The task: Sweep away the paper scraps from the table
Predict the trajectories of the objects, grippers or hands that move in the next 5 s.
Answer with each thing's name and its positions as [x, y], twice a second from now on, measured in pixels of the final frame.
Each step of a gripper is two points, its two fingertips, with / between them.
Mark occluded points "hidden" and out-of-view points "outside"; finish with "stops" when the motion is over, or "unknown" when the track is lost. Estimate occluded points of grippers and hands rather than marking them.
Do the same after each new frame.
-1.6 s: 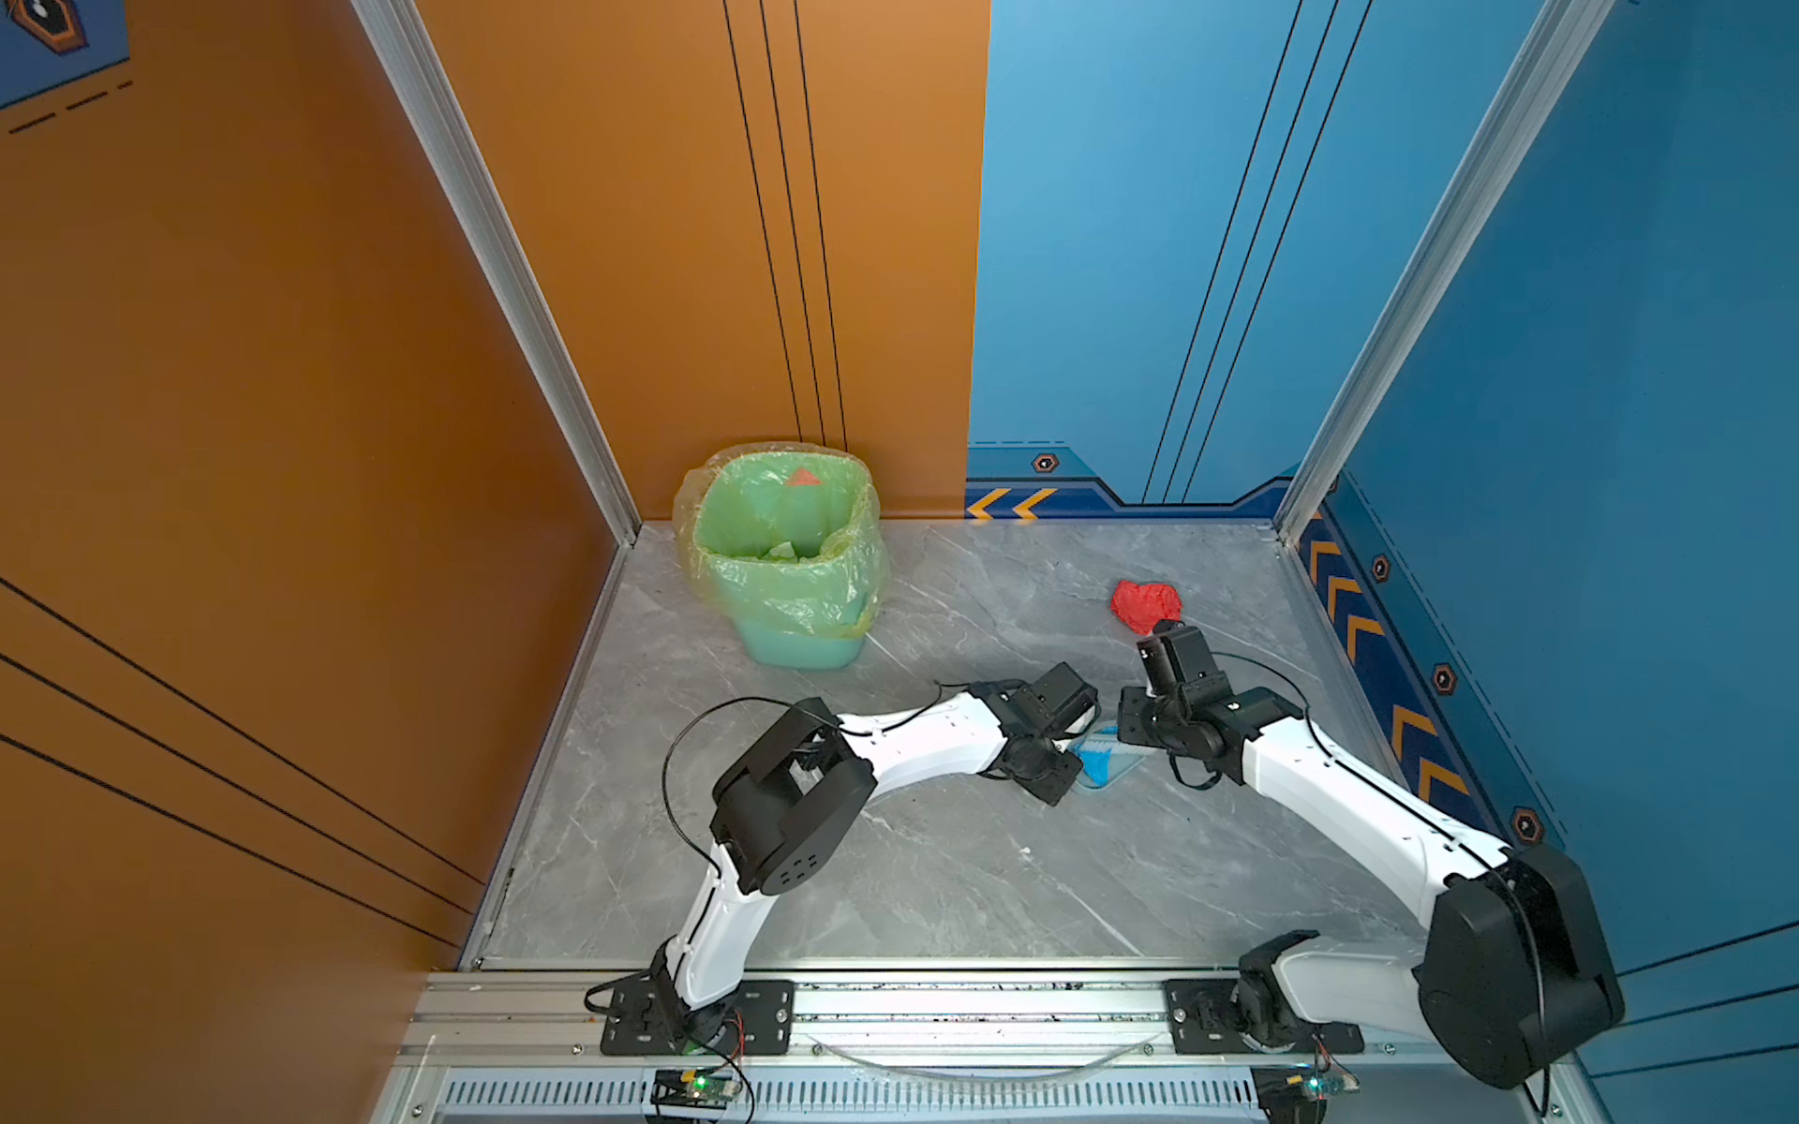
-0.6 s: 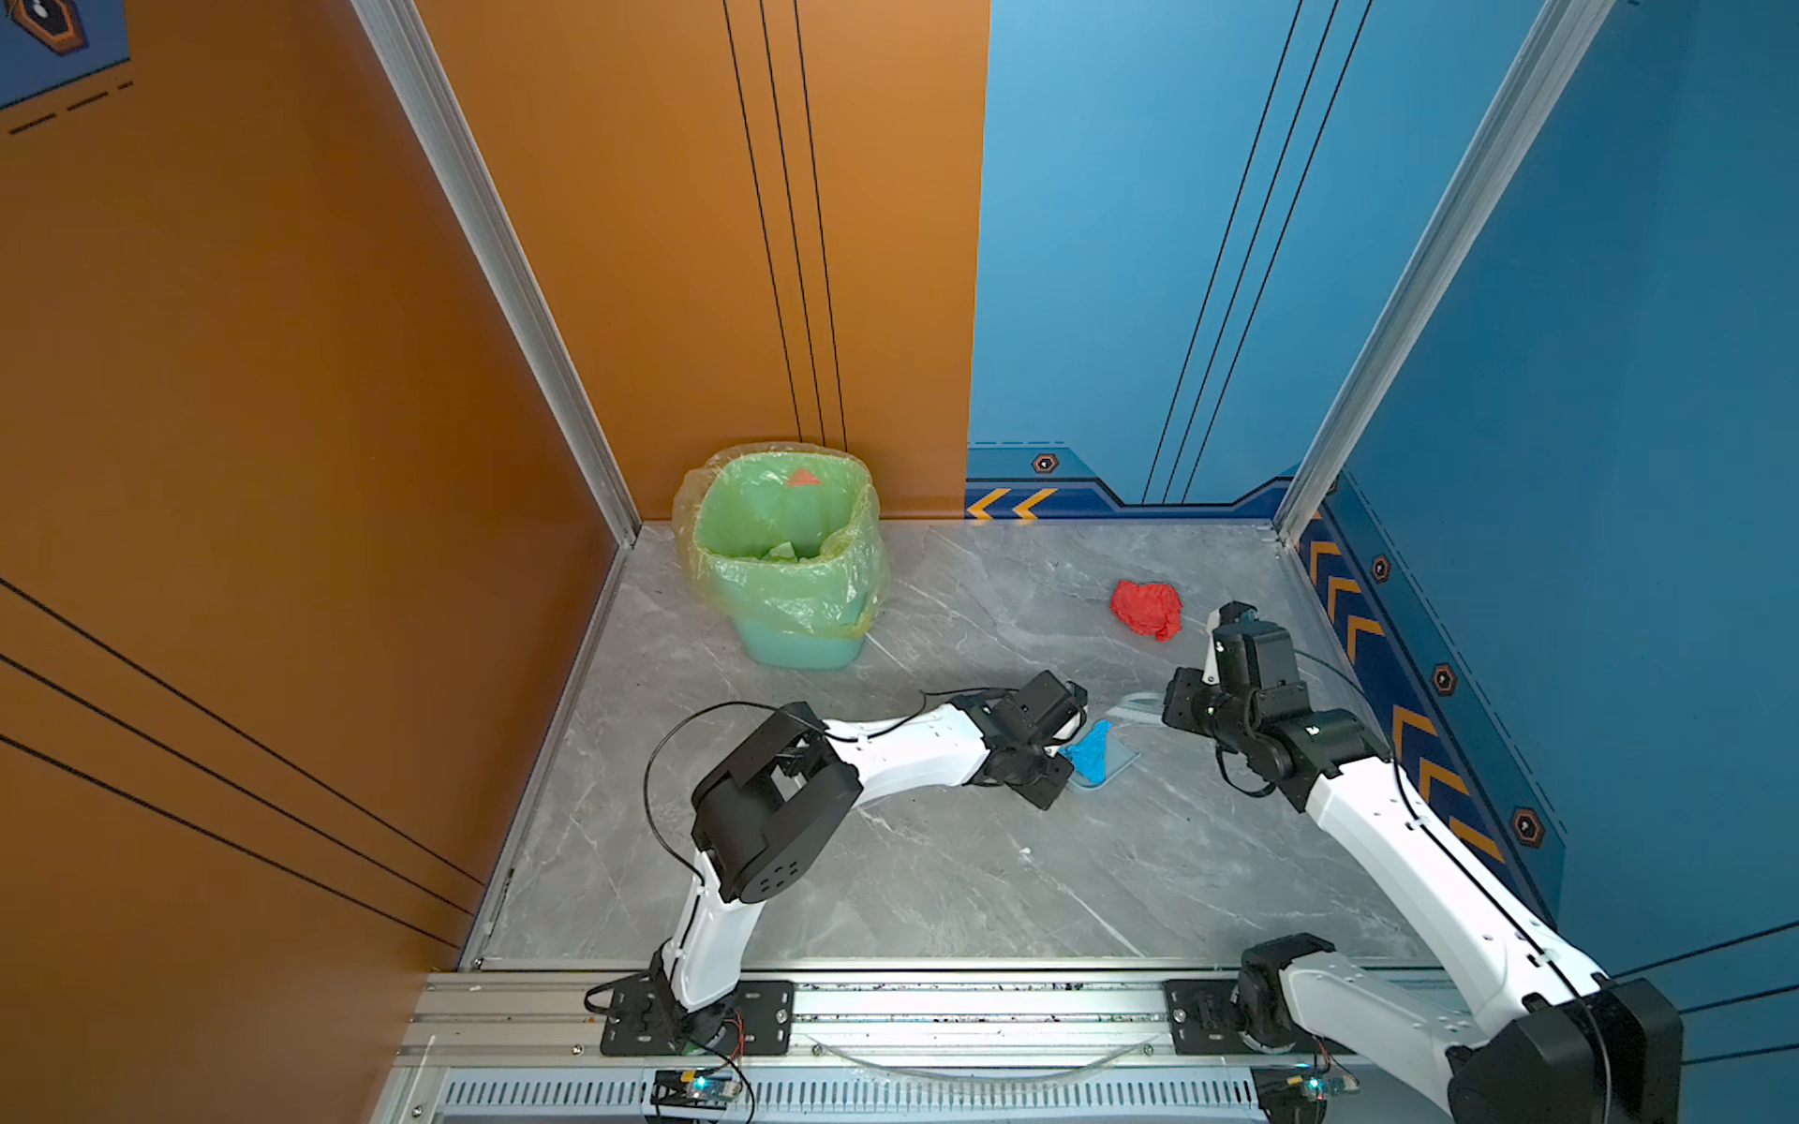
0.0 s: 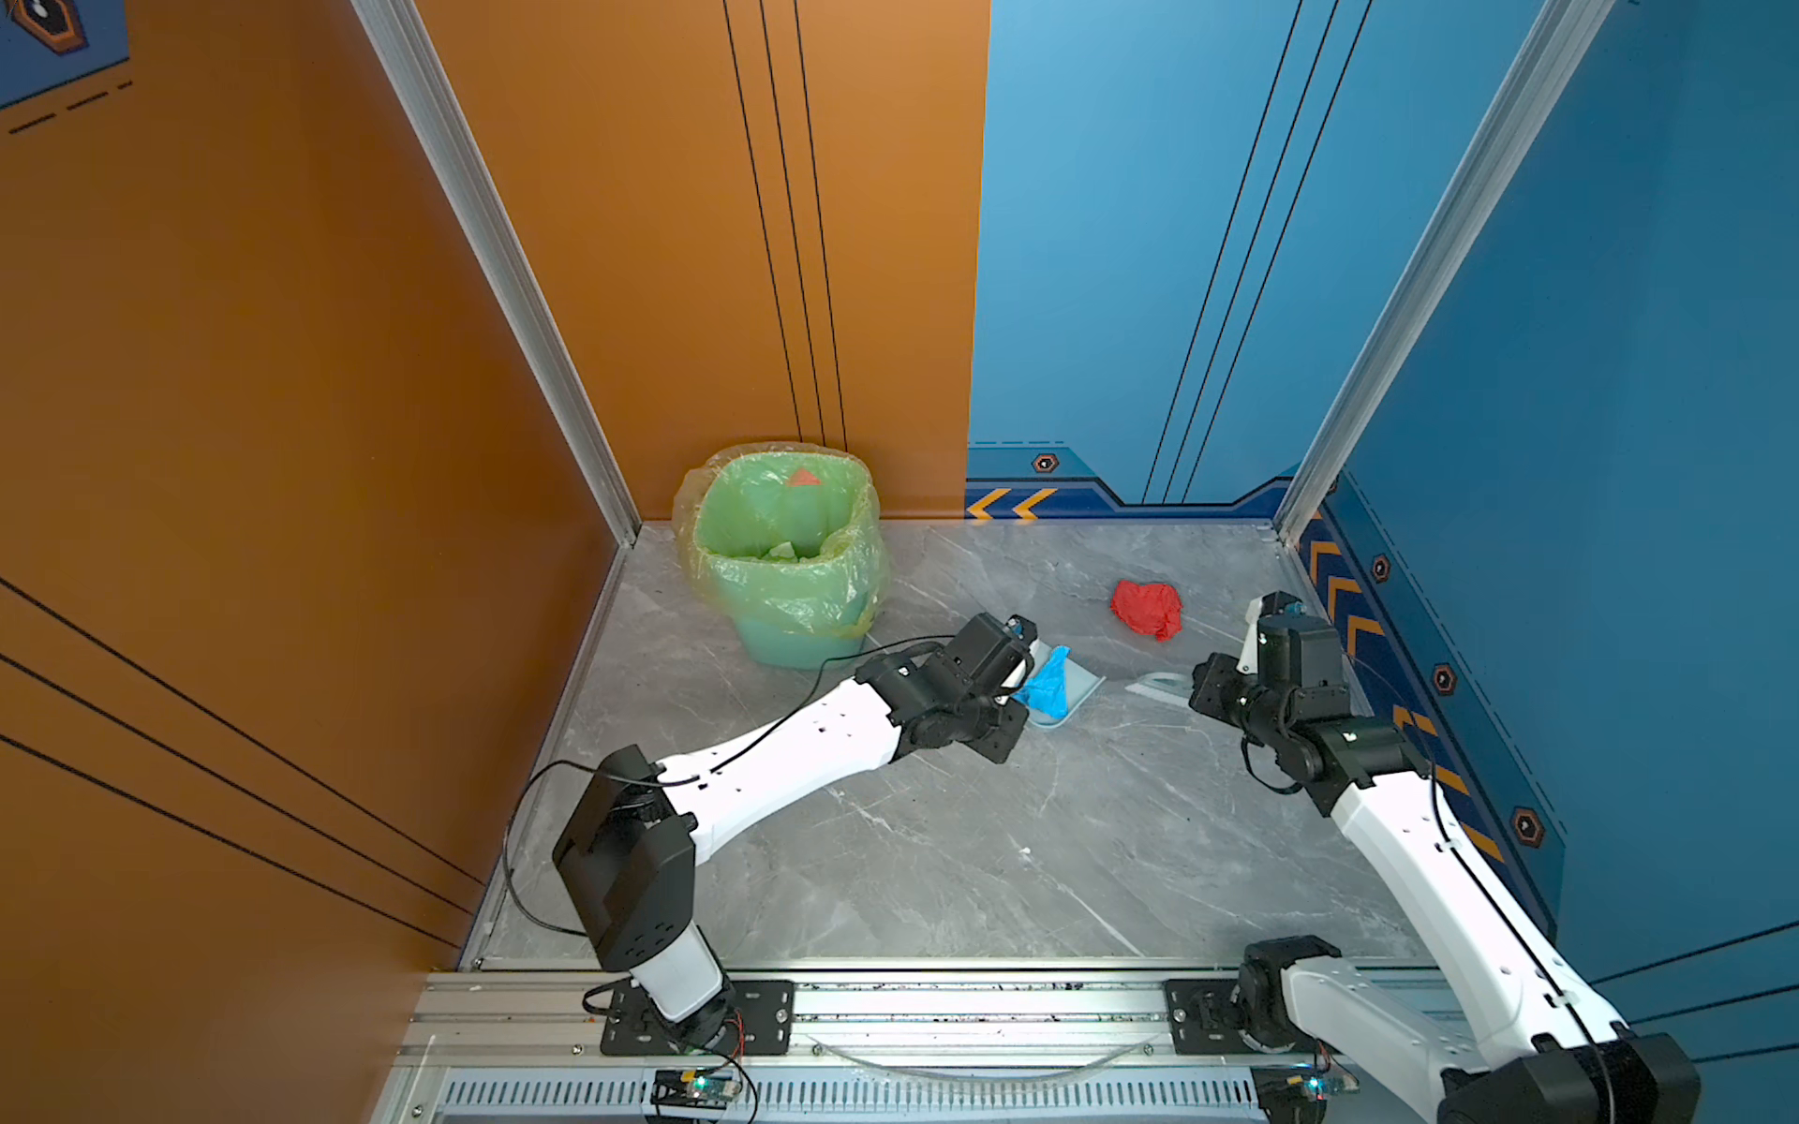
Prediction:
blue paper scrap: [1046, 683] [980, 607] [914, 532] [866, 481] [849, 472] hidden hidden hidden hidden hidden hidden
pale blue dustpan: [1051, 688] [982, 612] [913, 535] [865, 483] [848, 468] [831, 447] [815, 426] [804, 411] [806, 410] [839, 426] [905, 458]
robot's left gripper: [999, 716]/[1010, 723] [943, 637]/[957, 642] [875, 559]/[889, 559] [854, 533]/[865, 529] [841, 522]/[848, 514] [833, 499]/[834, 489] [825, 475]/[821, 464] [816, 462]/[808, 452] [814, 461]/[807, 452] [853, 475]/[848, 465] [905, 510]/[908, 500]

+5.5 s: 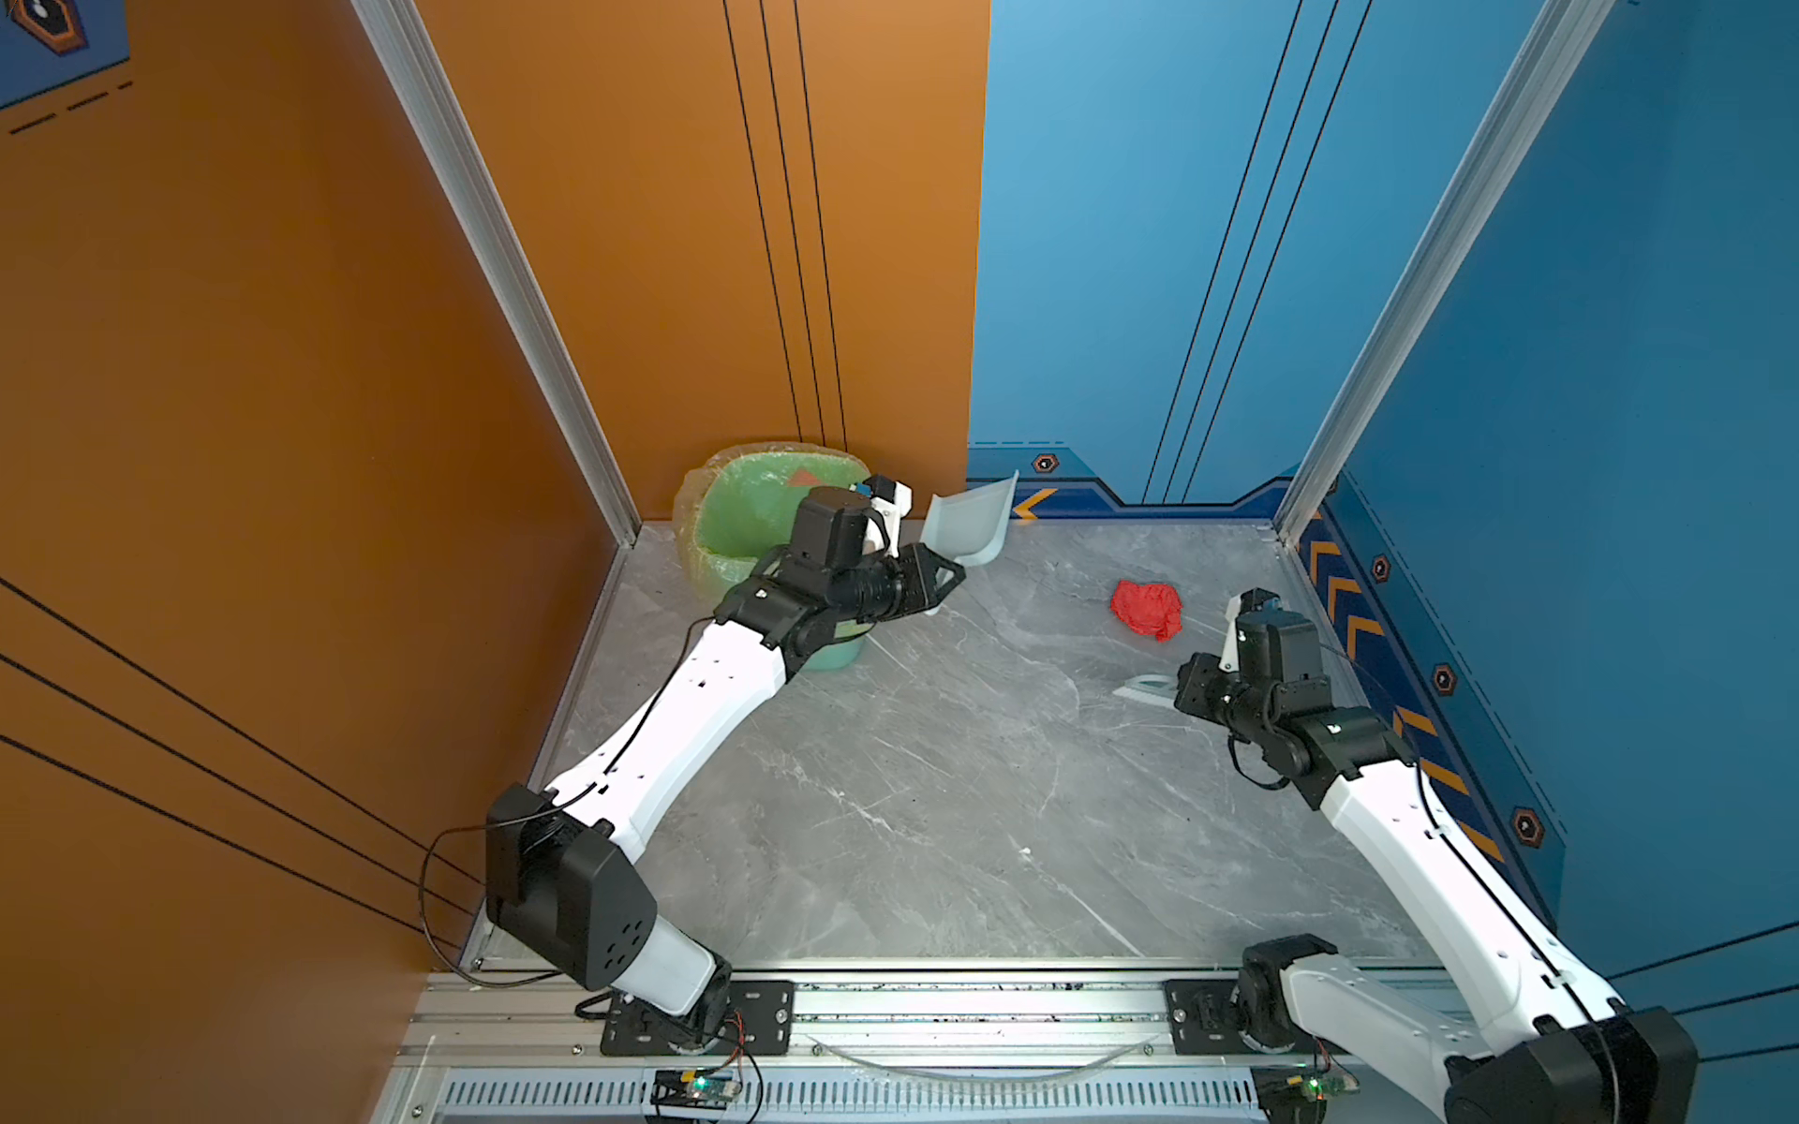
red paper scrap: [1144, 607] [1144, 607] [1144, 607] [1144, 607] [1144, 607] [1144, 607] [1137, 607] [1118, 615] [1092, 647] [1071, 686] [1071, 690]
pale blue dustpan: [964, 528] [989, 562] [1023, 605] [1040, 649] [1049, 688] [1051, 722] stops
small hand brush: [1164, 694] [1186, 660] [1206, 615] [1213, 583] [1203, 569] [1183, 573] [1159, 587] [1137, 607] [1115, 641] [1099, 680] [1114, 673]
robot's left gripper: [951, 577]/[962, 573] [967, 610]/[980, 610] [988, 647]/[1001, 650] [1006, 690]/[1018, 693] [1010, 719]/[1022, 724] [1012, 743]/[1024, 749] [1012, 760]/[1024, 767] stops
robot's right gripper: [1182, 672]/[1194, 676] [1207, 642]/[1219, 646] [1228, 599]/[1240, 604] [1236, 562]/[1248, 567] [1220, 546]/[1231, 551] [1190, 552]/[1201, 557] [1167, 574]/[1178, 578] [1141, 602]/[1152, 606] [1110, 636]/[1121, 638] [1085, 678]/[1097, 678] [1096, 682]/[1108, 682]

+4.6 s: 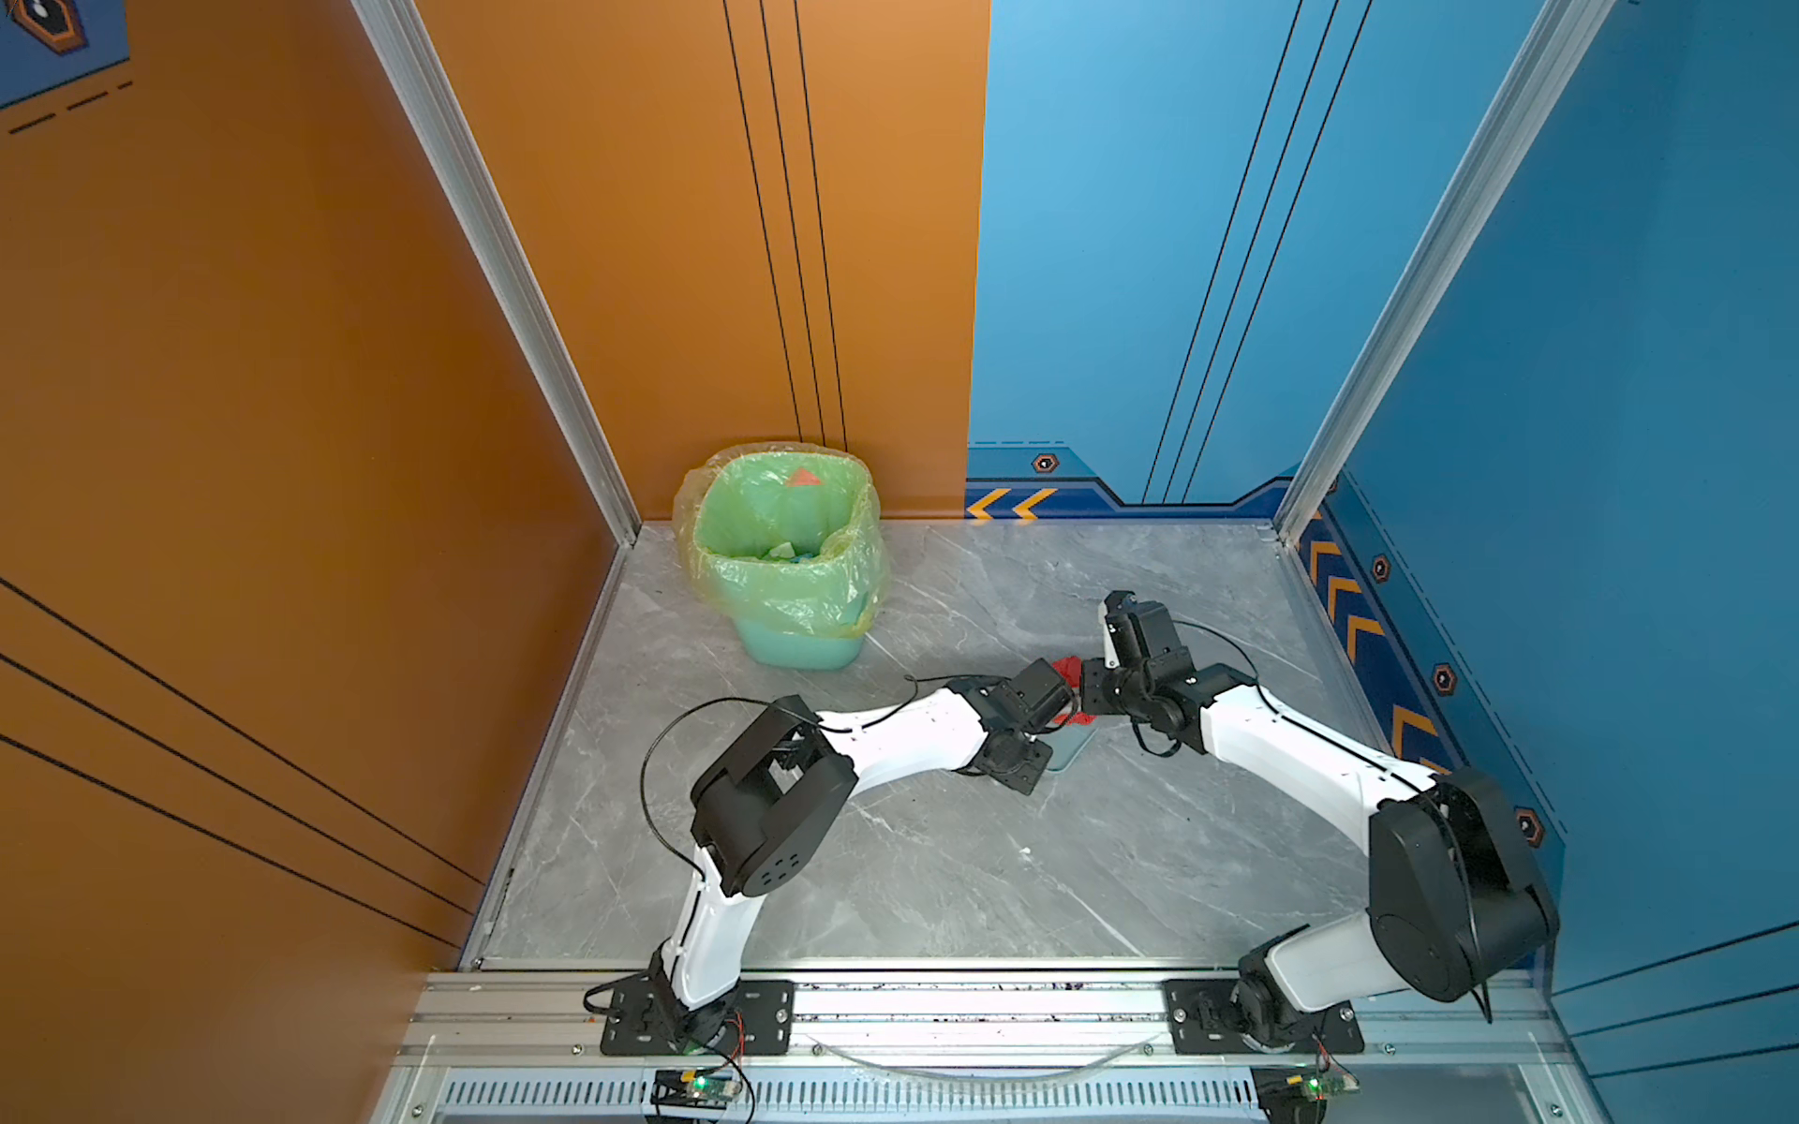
red paper scrap: [1068, 688] [1071, 691] [1075, 693] [1075, 702] [1067, 723] [1057, 732] [1054, 722] [1035, 678] [993, 626] [940, 570] [876, 521]
pale blue dustpan: [1054, 736] [1054, 736] [1054, 736] [1054, 736] [1050, 738] [1045, 738] [1044, 728] [1030, 686] [992, 635] [940, 579] [878, 528]
small hand brush: [1099, 683] [1116, 671] [1134, 659] [1133, 659] [1113, 678] [1118, 682] [1131, 666] [1153, 652] stops
robot's left gripper: [1010, 761]/[1022, 768] [1010, 762]/[1021, 768] [1009, 762]/[1020, 769] [1009, 763]/[1020, 769] [1009, 764]/[1020, 770] [1007, 767]/[1019, 773] [1005, 762]/[1017, 768] [992, 725]/[1004, 731] [952, 678]/[965, 683] [900, 620]/[915, 624] [845, 575]/[859, 577]
robot's right gripper: [1086, 681]/[1098, 681] [1101, 678]/[1113, 678] [1161, 629]/[1172, 631] [1131, 640]/[1143, 642] [1102, 667]/[1114, 668] [1112, 671]/[1124, 672] [1135, 646]/[1147, 649] [1182, 625]/[1195, 629] [1180, 641]/[1192, 646] stops

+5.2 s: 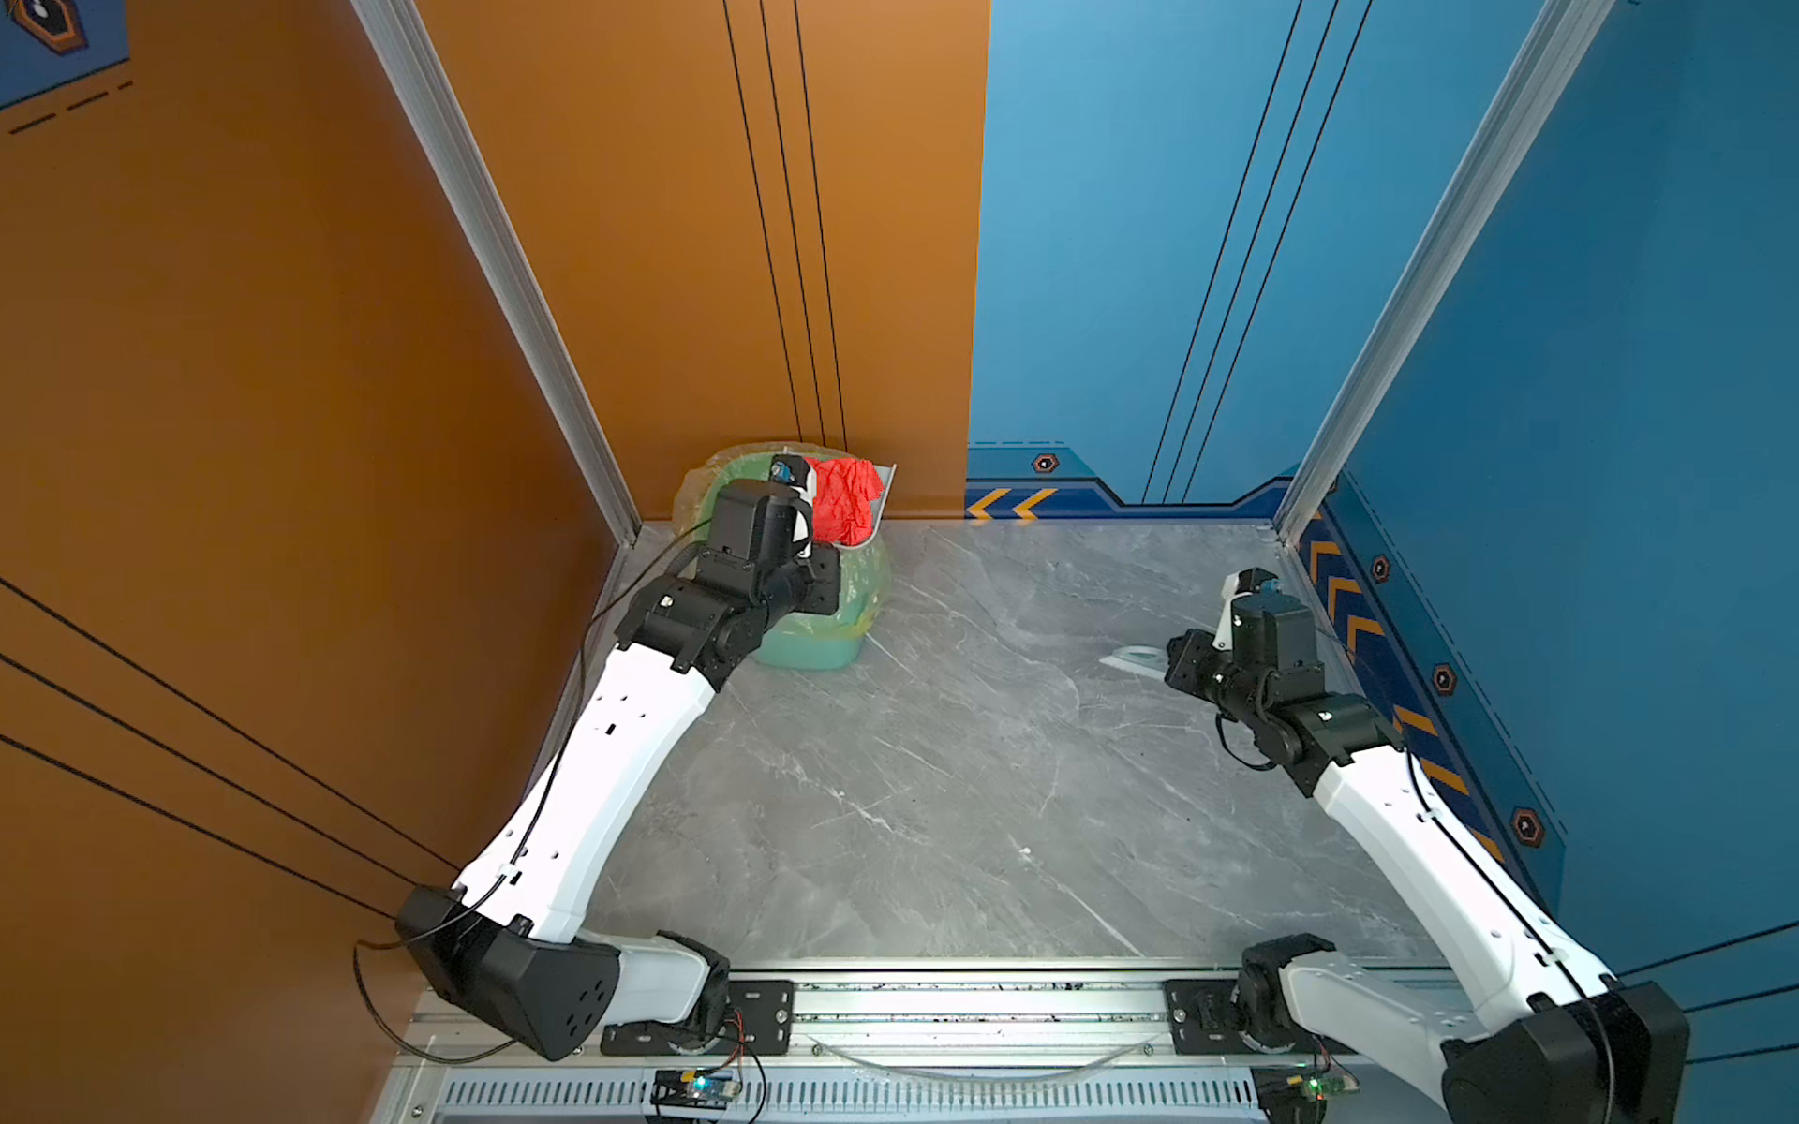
red paper scrap: [840, 500] [793, 489] [773, 486] [765, 472] [765, 468] [768, 461] [779, 472] hidden hidden hidden hidden
pale blue dustpan: [843, 506] [793, 497] [773, 492] [762, 475] [760, 469] [761, 460] [763, 457] [762, 463] [758, 471] [756, 475] [753, 430]
robot's left gripper: [812, 557]/[827, 558] [768, 546]/[783, 546] [744, 540]/[759, 542] [731, 522]/[746, 526] [722, 515]/[736, 521] [714, 512]/[727, 520] [730, 496]/[739, 508] [713, 491]/[720, 504] [709, 492]/[714, 506] [707, 490]/[710, 505] [710, 470]/[719, 483]

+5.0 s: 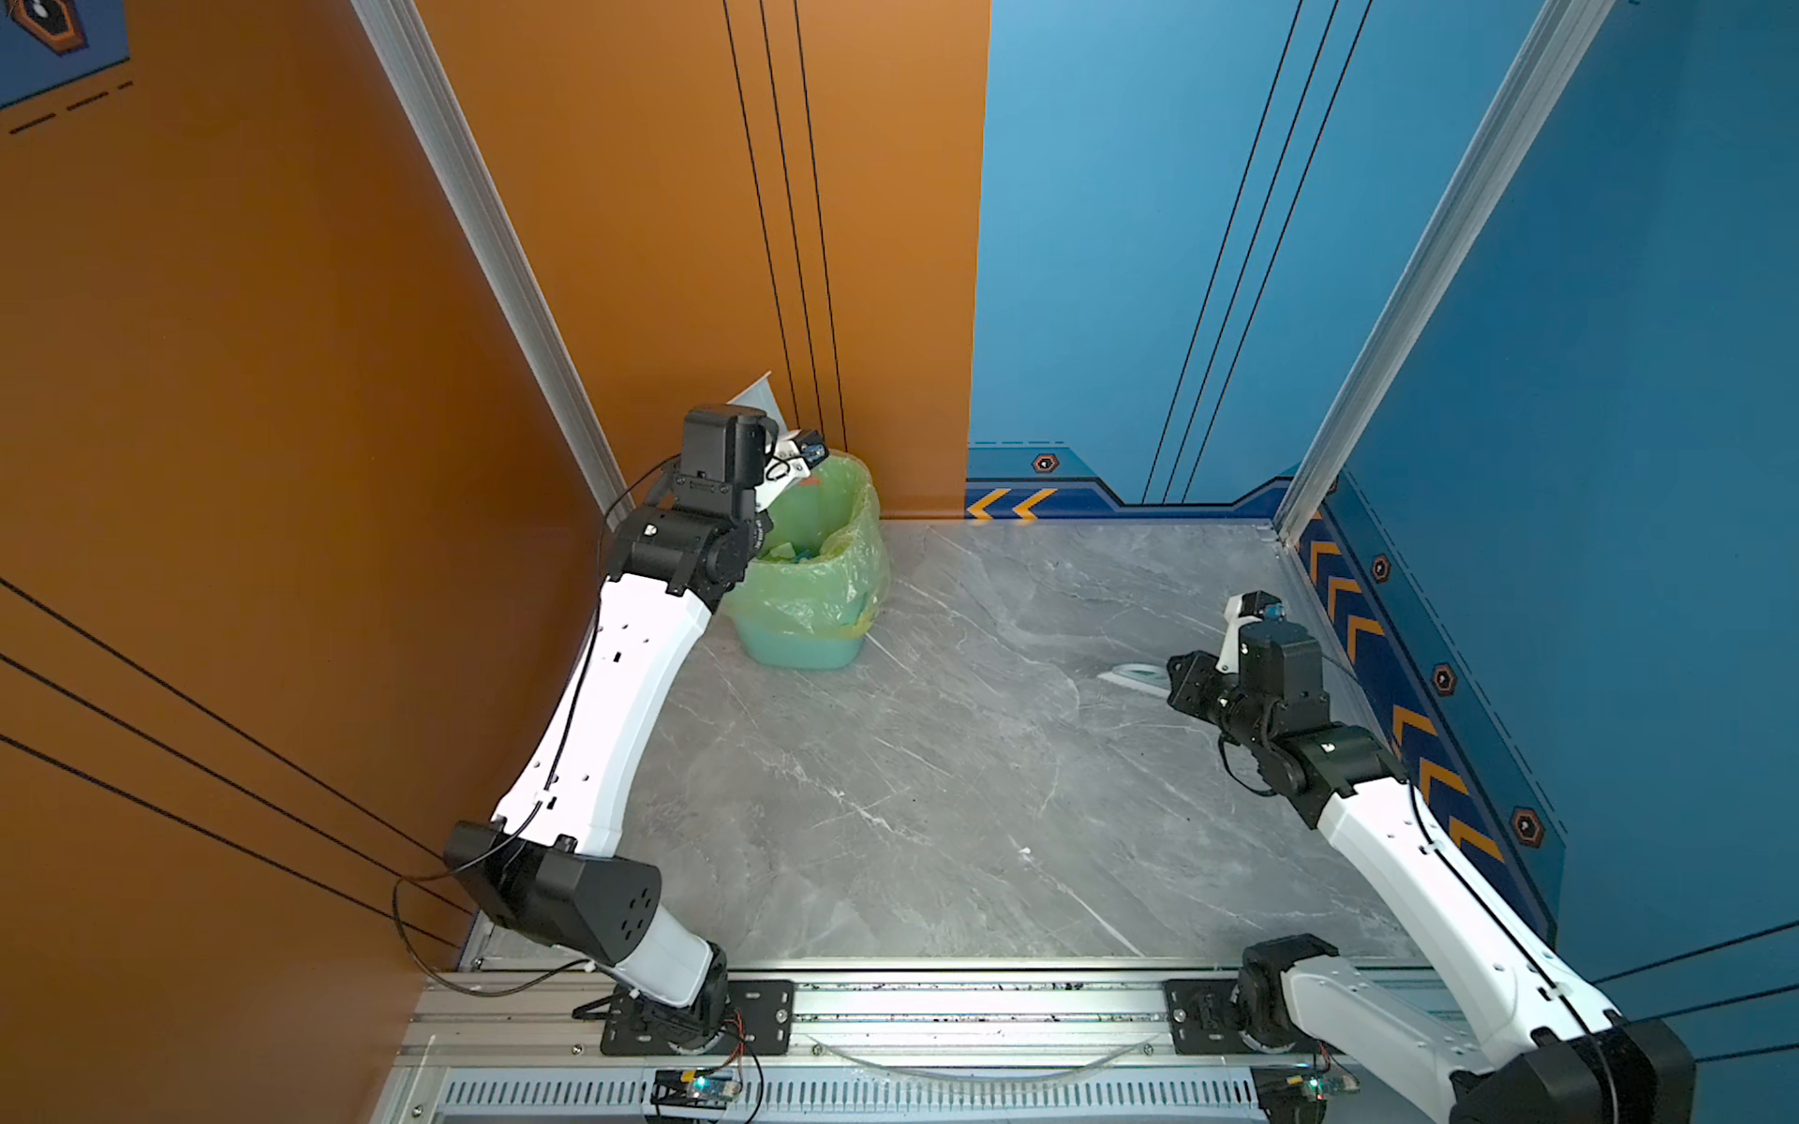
pale blue dustpan: [753, 430] [779, 427] [830, 487] [881, 547] [919, 599] [938, 615] [964, 624] [994, 624] [992, 629] [992, 643] [992, 658]
small hand brush: [1152, 683] [1155, 680] [1151, 684] [1146, 689] [1138, 688] [1137, 672] [1141, 652] [1150, 640] [1145, 638] [1125, 639] [1115, 646]
robot's left gripper: [710, 470]/[719, 483] [736, 477]/[748, 489] [802, 521]/[817, 532] [844, 590]/[858, 599] [880, 649]/[894, 657] [904, 675]/[919, 681] [940, 675]/[953, 679] [971, 665]/[984, 667] [976, 667]/[989, 668] [980, 681]/[992, 681] [986, 703]/[998, 703]
robot's right gripper: [1172, 663]/[1183, 668] [1175, 663]/[1186, 667] [1177, 668]/[1188, 673] [1170, 670]/[1182, 674] [1156, 668]/[1168, 672] [1155, 653]/[1167, 657] [1158, 628]/[1170, 631] [1169, 619]/[1181, 622] [1165, 618]/[1177, 621] [1136, 619]/[1148, 622] [1123, 631]/[1135, 633]

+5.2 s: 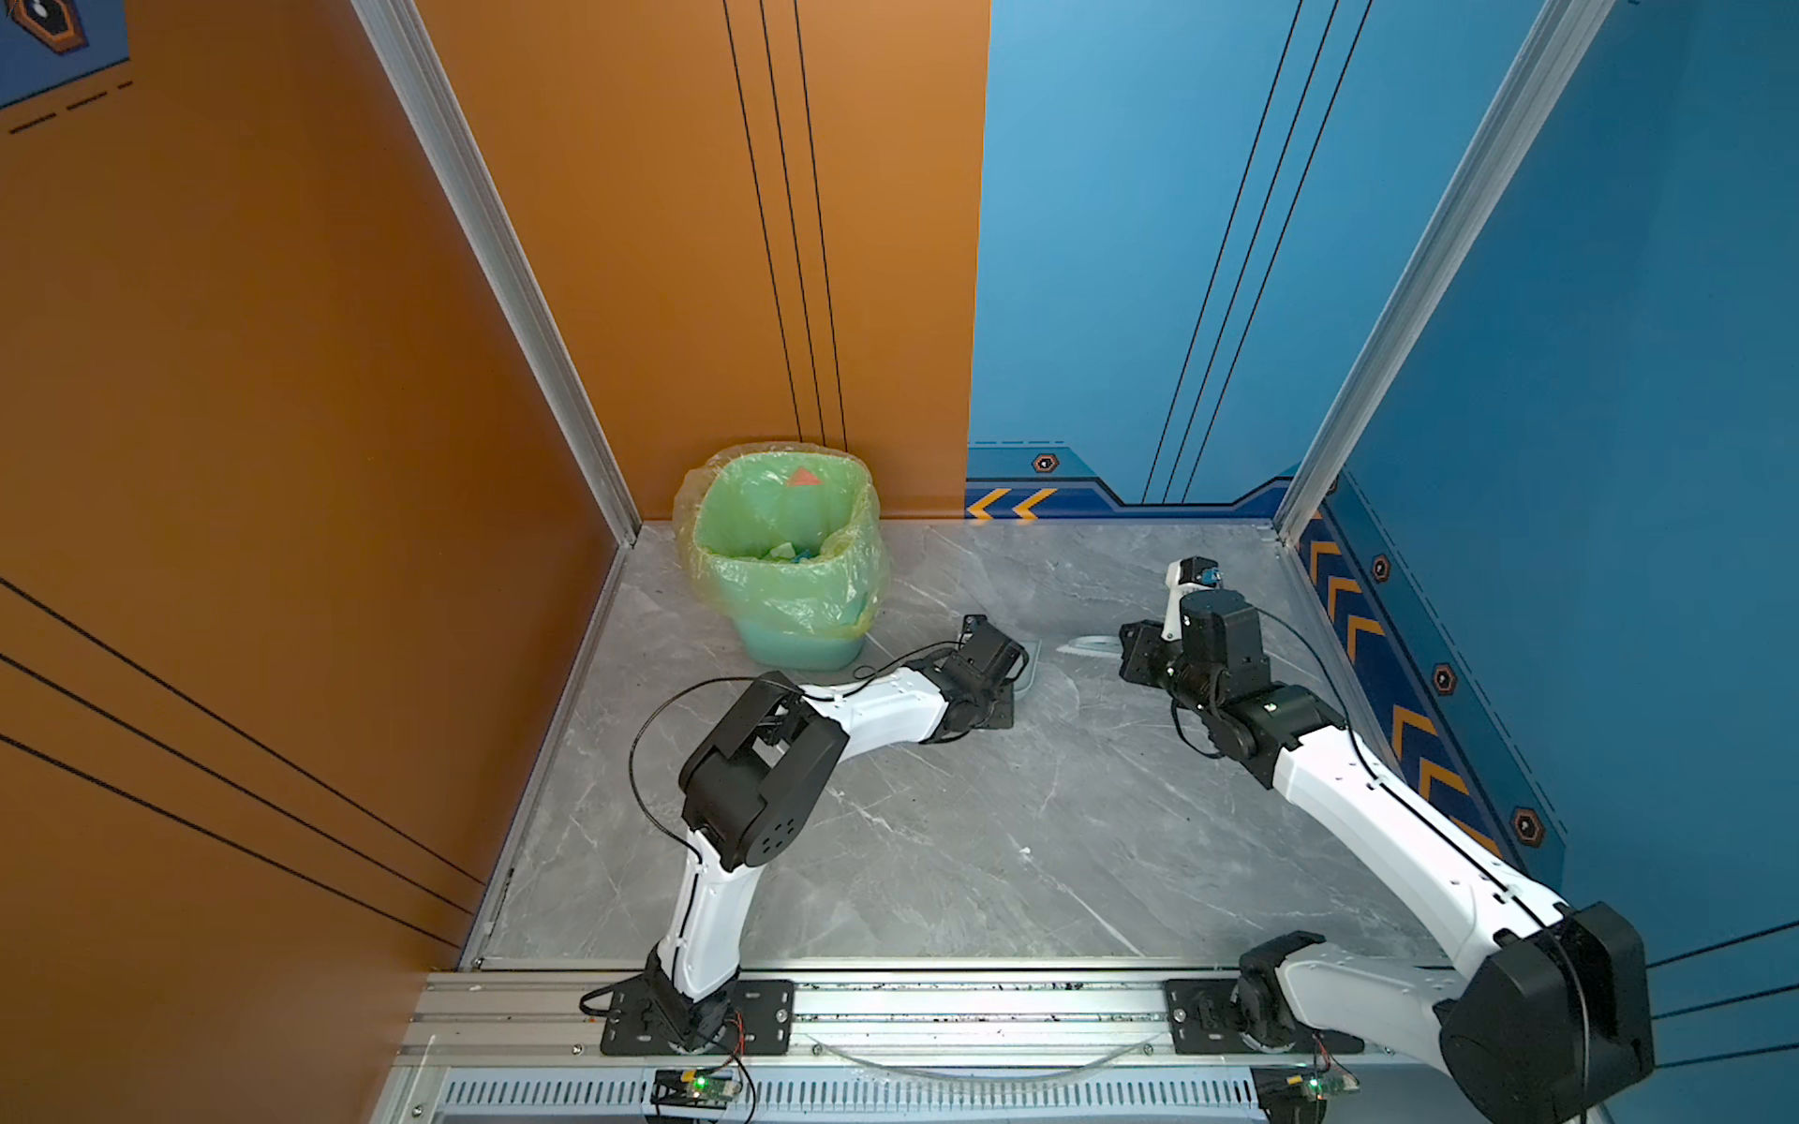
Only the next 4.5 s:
small hand brush: [1110, 649] [1106, 651] [1087, 650] [1054, 650] [1018, 651] [998, 657] stops
robot's left gripper: [985, 704]/[998, 704] [962, 708]/[1009, 709] [938, 713]/[1002, 718] [908, 754]/[973, 767] [902, 753]/[968, 763] [889, 749]/[957, 758] [879, 754]/[948, 759] stops
robot's right gripper: [1123, 631]/[1135, 633] [1119, 632]/[1130, 634] [1103, 633]/[1114, 634] [1029, 626]/[1040, 623] [1004, 619]/[1014, 616] [995, 644]/[1004, 640] [1001, 659]/[1011, 655] [997, 664]/[1011, 658] stops

